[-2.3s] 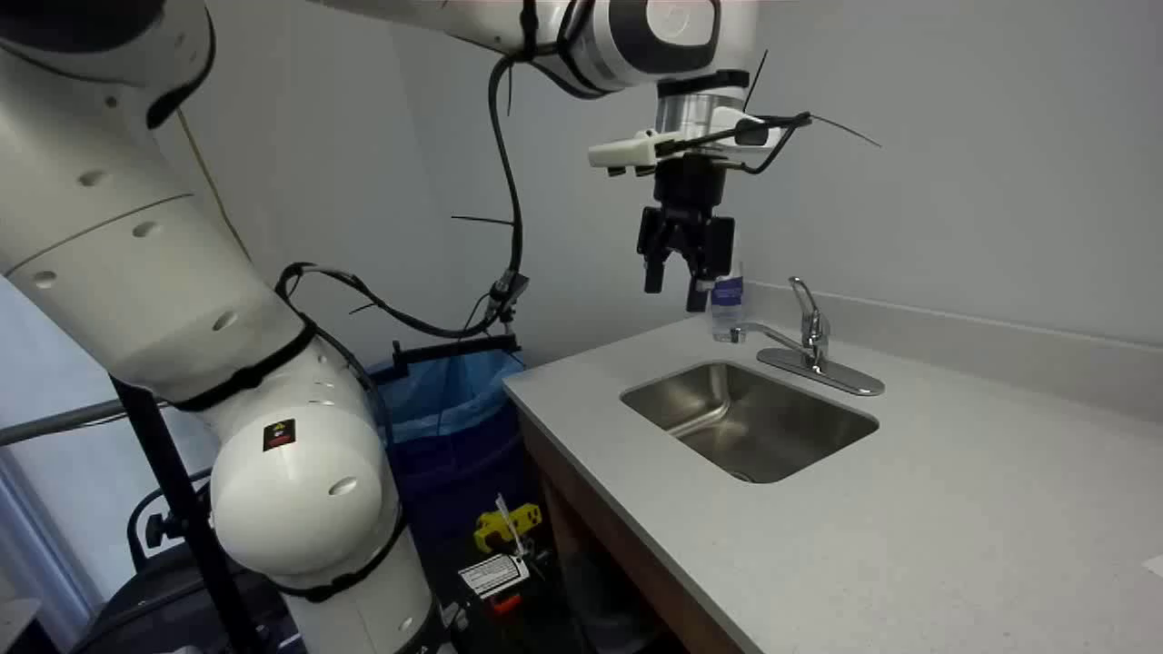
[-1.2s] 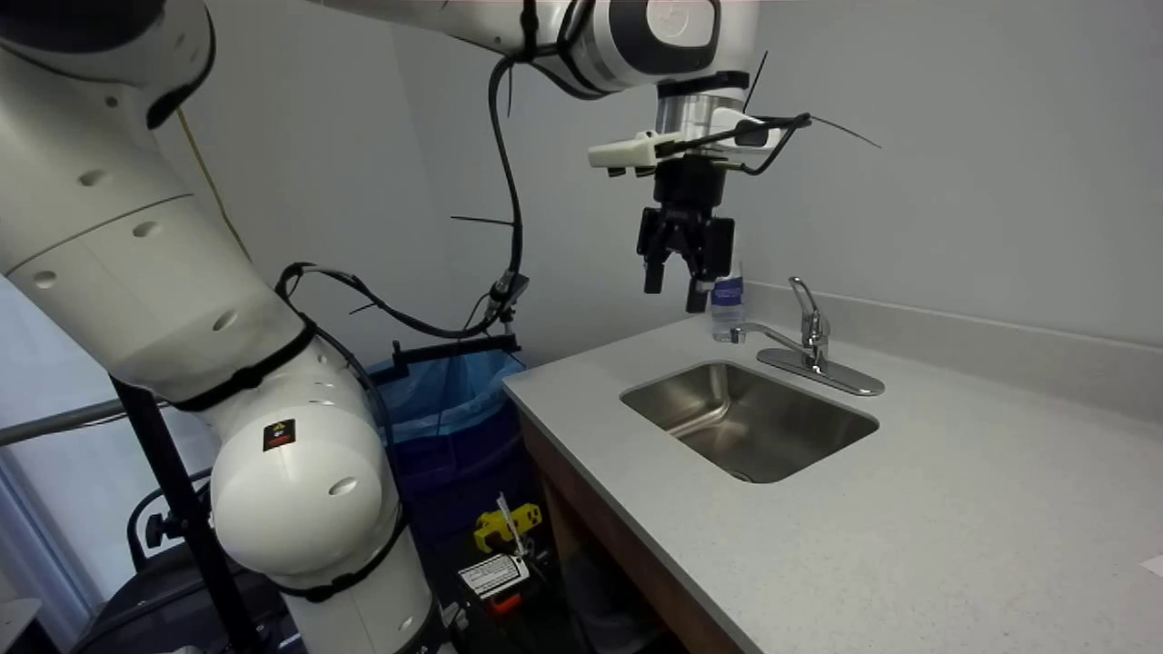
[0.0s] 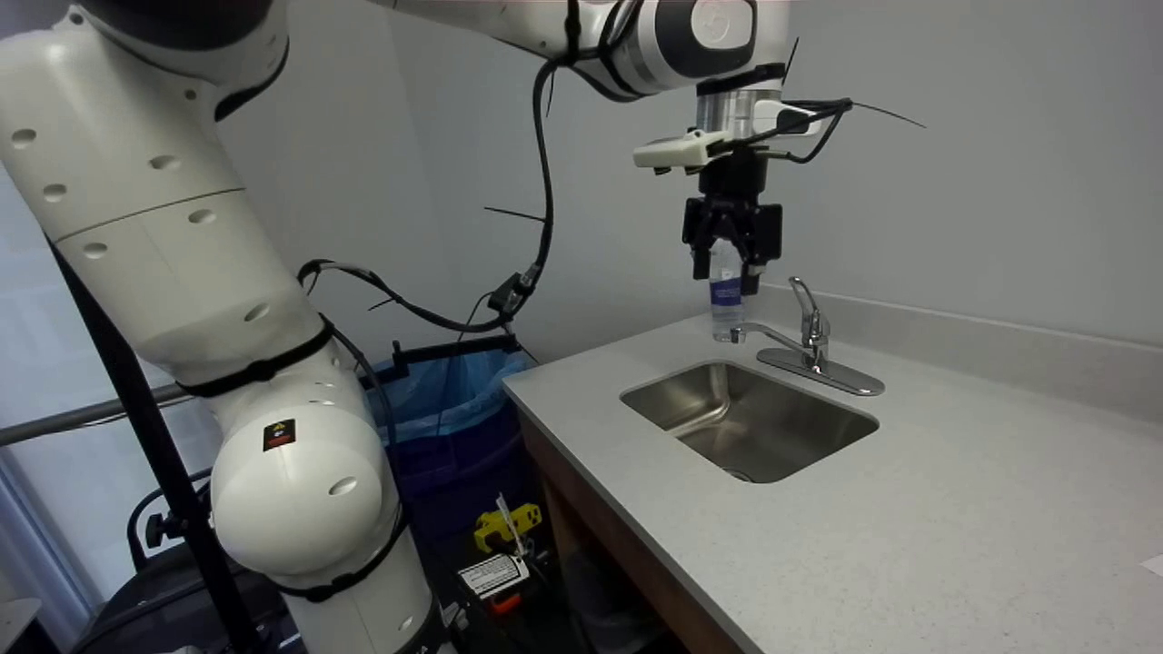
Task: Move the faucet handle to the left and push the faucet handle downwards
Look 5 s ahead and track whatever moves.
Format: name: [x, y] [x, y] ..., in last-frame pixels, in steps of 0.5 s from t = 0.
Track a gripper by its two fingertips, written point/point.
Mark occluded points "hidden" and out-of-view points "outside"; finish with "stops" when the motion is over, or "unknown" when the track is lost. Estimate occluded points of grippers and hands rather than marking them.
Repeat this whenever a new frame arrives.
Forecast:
gripper: [748, 295]/[704, 281] [813, 306]/[764, 291] [850, 323]/[798, 311] [849, 325]/[797, 312] [841, 353]/[791, 338] [814, 355]/[767, 341] [802, 352]/[755, 340] [800, 351]/[754, 339] [780, 347]/[737, 334] stops

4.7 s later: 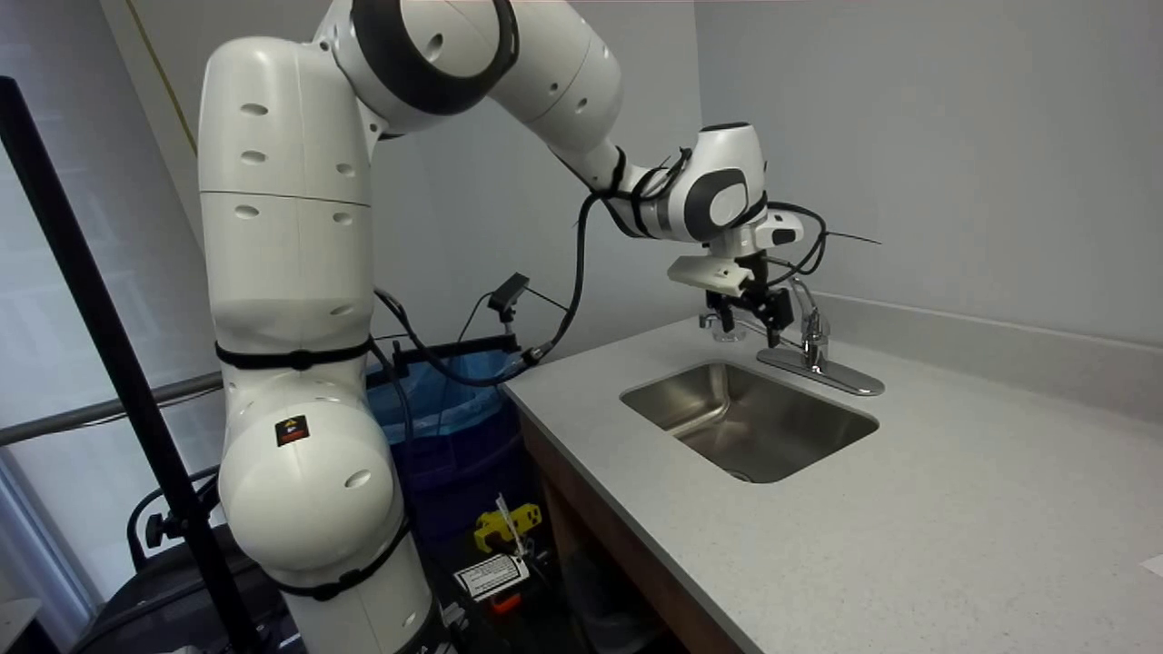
gripper: [772, 344]/[730, 331] [771, 345]/[729, 331] [770, 345]/[728, 331] [770, 344]/[729, 330] [757, 336]/[716, 323] [745, 319]/[706, 307] [743, 282]/[706, 271] [749, 253]/[712, 240] [768, 244]/[731, 229] [794, 245]/[758, 228] [806, 258]/[772, 239]

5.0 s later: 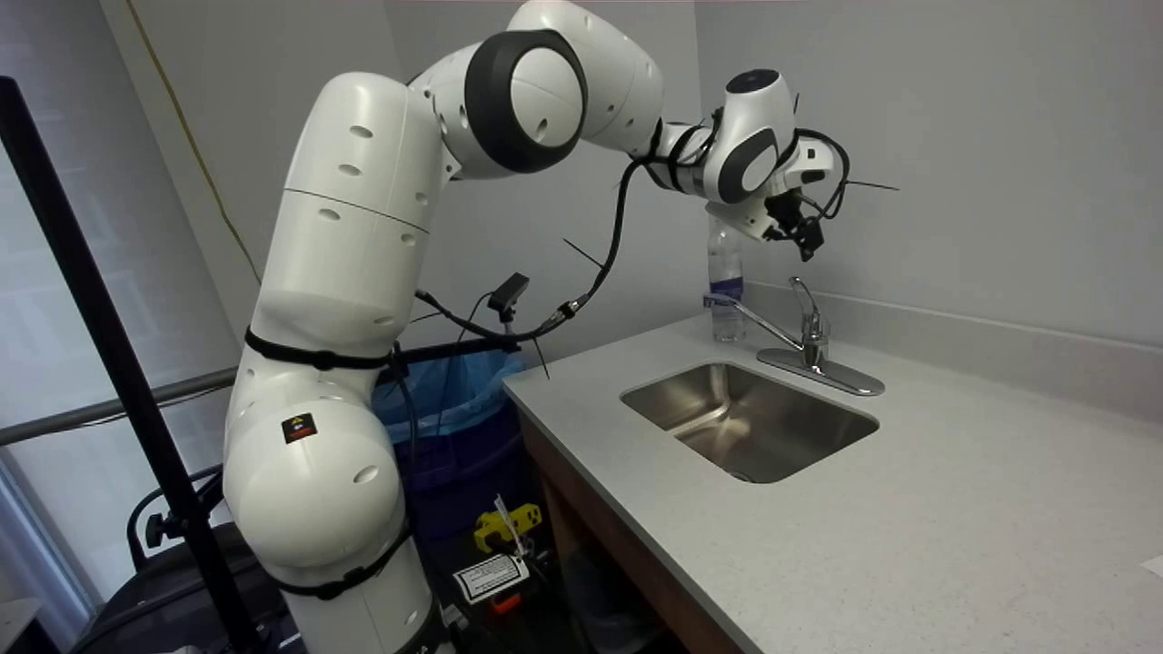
gripper: [806, 258]/[772, 239] [800, 277]/[767, 257] [790, 302]/[757, 282] [786, 322]/[752, 304] [789, 320]/[754, 303] [801, 301]/[764, 285] [791, 270]/[754, 254] [788, 262]/[750, 248] [785, 266]/[746, 251] [777, 266]/[737, 251] [768, 279]/[728, 263]

